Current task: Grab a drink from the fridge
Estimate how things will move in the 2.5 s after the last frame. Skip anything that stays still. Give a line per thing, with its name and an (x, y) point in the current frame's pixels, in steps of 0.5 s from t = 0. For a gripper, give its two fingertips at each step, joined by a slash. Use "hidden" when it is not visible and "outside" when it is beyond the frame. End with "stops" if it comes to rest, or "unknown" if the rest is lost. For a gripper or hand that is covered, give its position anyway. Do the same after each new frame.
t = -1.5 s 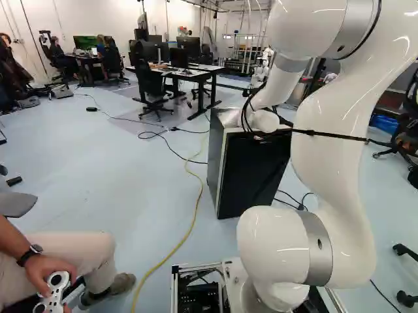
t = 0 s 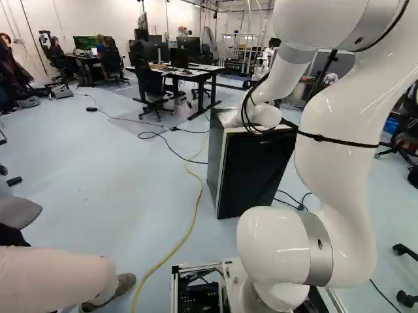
robot's right gripper: (245, 104)/(254, 105) (241, 107)/(250, 108) (235, 114)/(244, 114) (229, 124)/(238, 124) (226, 133)/(235, 133) (224, 138)/(234, 138)

